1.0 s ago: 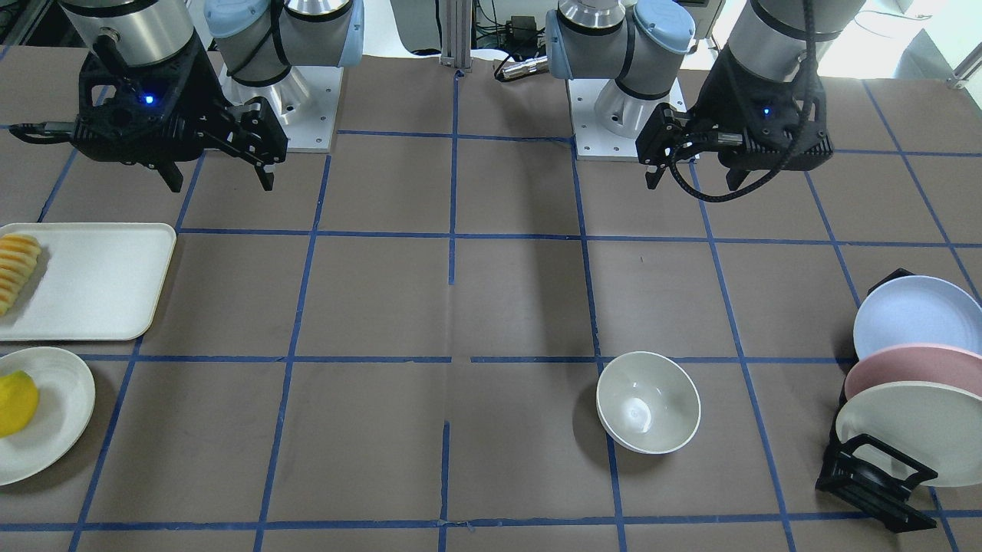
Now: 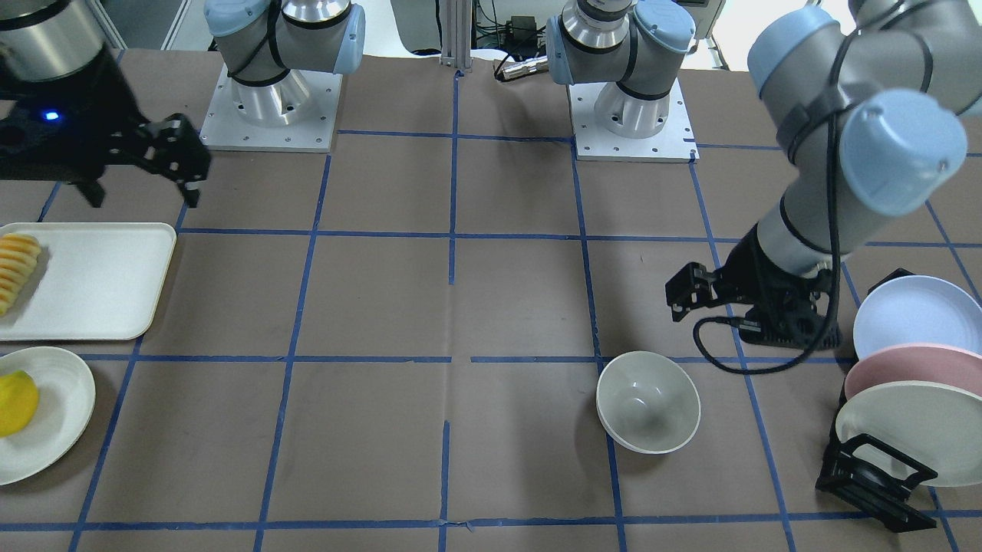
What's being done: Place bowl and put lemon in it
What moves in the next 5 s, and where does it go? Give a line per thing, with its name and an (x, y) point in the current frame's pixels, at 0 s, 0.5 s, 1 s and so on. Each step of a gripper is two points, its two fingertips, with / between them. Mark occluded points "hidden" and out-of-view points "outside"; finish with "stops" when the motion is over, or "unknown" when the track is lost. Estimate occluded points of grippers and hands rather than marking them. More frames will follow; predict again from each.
white bowl: (648, 402) (648, 402) (648, 402) (638, 399) (620, 393) (601, 386) (513, 364) (454, 351) stops
yellow lemon: (14, 403) (14, 403) (14, 403) (13, 404) (11, 406) (9, 408) hidden hidden (44, 234) (206, 246) (318, 275)
robot's left gripper: (745, 319)/(677, 313) (736, 398)/(677, 395) (718, 411)/(666, 409) (691, 408)/(675, 408) (685, 408)/(685, 408) (640, 387)/(640, 387) (522, 353)/(522, 353) (497, 354)/(497, 354) (501, 355)/(492, 355) (582, 349)/(527, 346) (692, 270)/(624, 265)
robot's right gripper: (193, 201)/(106, 200) outside outside (12, 377)/outside (34, 399)/outside (26, 401)/outside outside outside (62, 223)/(8, 225) (240, 240)/(188, 239) (394, 266)/(347, 264)

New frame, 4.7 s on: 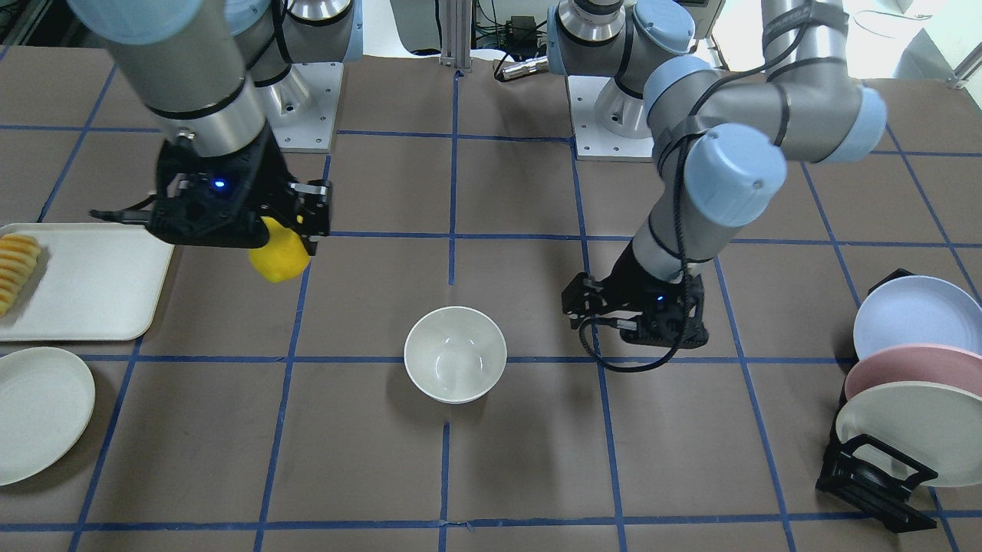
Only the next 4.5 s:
yellow lemon: (278, 251) (350, 294) (423, 337) (459, 359) stops
robot's left gripper: (639, 326)/(578, 321) (711, 228)/(640, 222) (717, 221)/(643, 215) stops
robot's right gripper: (315, 246)/(266, 244) (439, 292)/(394, 290) (473, 348)/(435, 348) (477, 353)/(442, 355) (478, 355)/(437, 358) (481, 303)/(418, 308) (441, 199)/(367, 202) (329, 194)/(249, 190) (243, 189)/(160, 186) (241, 189)/(158, 187)

